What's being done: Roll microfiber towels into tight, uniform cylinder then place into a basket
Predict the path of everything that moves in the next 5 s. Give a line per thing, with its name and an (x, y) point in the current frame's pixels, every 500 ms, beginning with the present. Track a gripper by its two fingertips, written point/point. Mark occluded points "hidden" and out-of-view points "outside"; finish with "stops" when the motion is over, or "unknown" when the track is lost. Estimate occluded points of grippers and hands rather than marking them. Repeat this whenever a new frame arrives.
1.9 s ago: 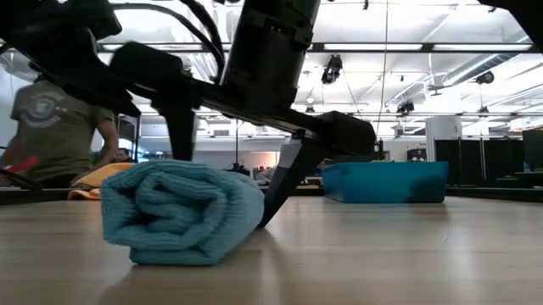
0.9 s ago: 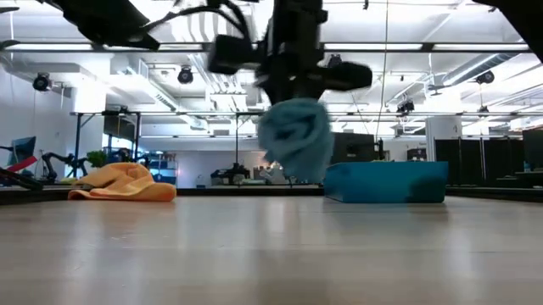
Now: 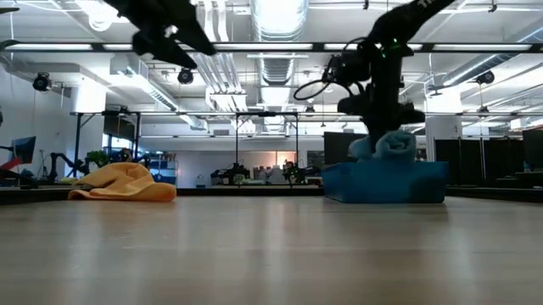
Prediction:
blue basket: (385, 182) (385, 182) (392, 182) (393, 182) (397, 182) (399, 182) (400, 182) (401, 182) (402, 182) (405, 182) (407, 182)
robot's left gripper: (194, 66)/(211, 55) (225, 78)/(244, 71) (227, 85)/(249, 76) (226, 87)/(249, 77) (224, 90)/(249, 79) (224, 91)/(248, 80) (224, 91)/(248, 80) (225, 92)/(249, 79) (225, 92)/(250, 79) (224, 86)/(247, 72) (223, 84)/(247, 70)
robot's right gripper: (378, 150)/(379, 150) (392, 178)/(393, 178) (385, 163)/(399, 162) (406, 150)/(391, 150) (420, 191)/(400, 186) (404, 154)/(390, 150) (416, 153)/(403, 156) (409, 176)/(409, 176) (393, 161)/(393, 161) (415, 180)/(415, 180) (405, 170)/(405, 170)

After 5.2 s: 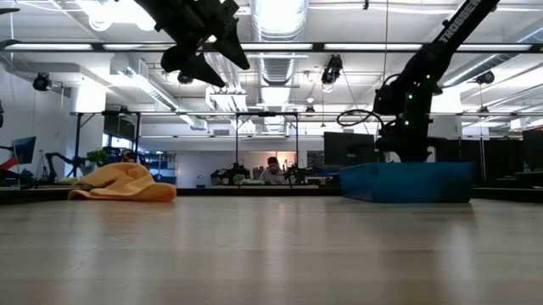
orange towel: (124, 184) (124, 184) (124, 184) (124, 184) (124, 184) (124, 184) (125, 183) (126, 183) (164, 172) (229, 176) (253, 172)
robot's left gripper: (223, 85)/(246, 71) (221, 75)/(244, 59) (211, 59)/(232, 40) (180, 48)/(192, 33) (163, 43)/(171, 31) (150, 39)/(159, 24) (142, 42)/(150, 26) (145, 43)/(152, 29) (151, 60)/(153, 51) (175, 147)/(176, 149) (260, 179)/(270, 181)
robot's right gripper: (408, 180)/(408, 180) (419, 138)/(419, 138) (444, 166)/(444, 166) (422, 137)/(422, 137) (256, 55)/(256, 55) (171, 130)/(182, 134) (161, 169)/(172, 169) (159, 193)/(167, 193) (199, 123)/(199, 123) (288, 114)/(288, 114) (312, 114)/(312, 114)

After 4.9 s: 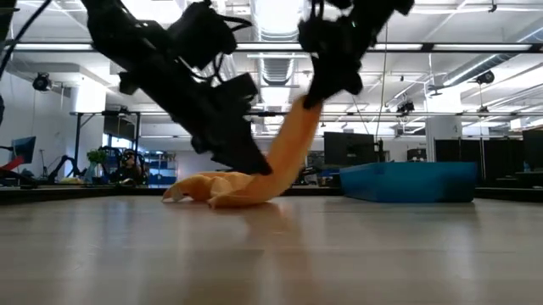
orange towel: (250, 172) (261, 171) (267, 161) (270, 138) (272, 115) (281, 185) (285, 185) (283, 185) (268, 162) (253, 138) (231, 130)
robot's left gripper: (253, 174)/(261, 174) (254, 191)/(264, 196) (232, 158)/(232, 158) (222, 81)/(222, 81) (259, 46)/(259, 46) (264, 120)/(267, 114) (254, 163)/(259, 162) (254, 188)/(273, 178) (251, 200)/(264, 196) (247, 117)/(247, 117) (202, 42)/(202, 42)
robot's right gripper: (301, 102)/(301, 102) (321, 122)/(321, 122) (316, 110)/(316, 110) (329, 86)/(329, 86) (366, 59)/(366, 59) (358, 148)/(358, 148) (356, 142)/(356, 142) (352, 141)/(352, 141) (344, 140)/(344, 140) (316, 103)/(316, 103) (307, 58)/(307, 58)

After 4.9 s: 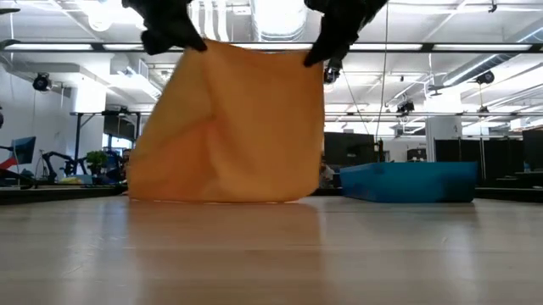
orange towel: (234, 129) (218, 133) (203, 166) (195, 212) (192, 213) (192, 213) (191, 210) (190, 207) stops
robot's left gripper: (209, 54)/(209, 54) outside (182, 157)/(182, 157) (167, 185)/(166, 183) (159, 123)/(152, 113) (168, 179)/(158, 177) (160, 206)/(159, 206) (122, 163)/(122, 163) (113, 156)/(113, 156) (131, 154)/(131, 154) (127, 163)/(127, 163)
robot's right gripper: (304, 65)/(304, 65) outside (303, 153)/(303, 153) (302, 180)/(304, 180) (302, 144)/(303, 148) (299, 160)/(301, 163) (304, 162)/(305, 167) (350, 215)/(341, 215) (318, 166)/(322, 169) (237, 104)/(238, 120) (174, 225)/(187, 204)

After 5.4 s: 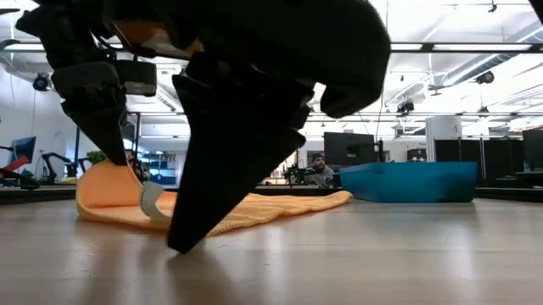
orange towel: (189, 204) (189, 204) (189, 202) (211, 188) (256, 170) (259, 184) (256, 193) (244, 193) (263, 199) (262, 195) (258, 193)
robot's left gripper: (124, 164)/(124, 164) (123, 165)/(123, 165) (123, 165)/(123, 165) (50, 113)/(50, 113) (144, 103)/(144, 103) (170, 131)/(170, 131) (180, 171)/(180, 171) (169, 153)/(169, 153) (192, 176)/(192, 176) (195, 165)/(195, 165) (198, 164)/(198, 164)
robot's right gripper: (172, 244)/(181, 230) (175, 218)/(188, 207) (197, 247)/(203, 241) (348, 128)/(348, 128) (365, 91)/(365, 91) (347, 154)/(347, 154) (354, 183)/(354, 183) (345, 192)/(345, 192) (351, 192)/(351, 192) (354, 184)/(354, 184) (346, 187)/(346, 187)

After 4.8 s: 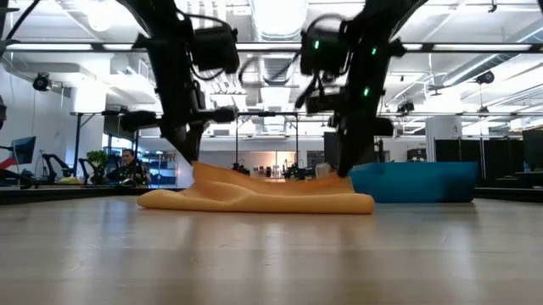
orange towel: (258, 193) (259, 193) (259, 193) (260, 195) (261, 198) (262, 199) (253, 199) (244, 200) (227, 201) stops
robot's left gripper: (193, 160)/(193, 160) (203, 162)/(203, 162) (197, 165)/(197, 165) (196, 162)/(203, 162) (215, 155)/(228, 151) (172, 210)/(179, 212) (206, 149)/(212, 143) (146, 226)/(143, 227) (174, 168)/(175, 164) (202, 163)/(204, 162) (201, 171)/(202, 168)
robot's right gripper: (342, 174)/(342, 174) (338, 177)/(338, 177) (339, 178)/(339, 178) (337, 176)/(337, 173) (322, 166)/(323, 169) (336, 205)/(334, 205) (314, 165)/(316, 168) (291, 203)/(299, 201) (288, 146)/(301, 151) (329, 164)/(368, 174) (315, 197)/(346, 215)

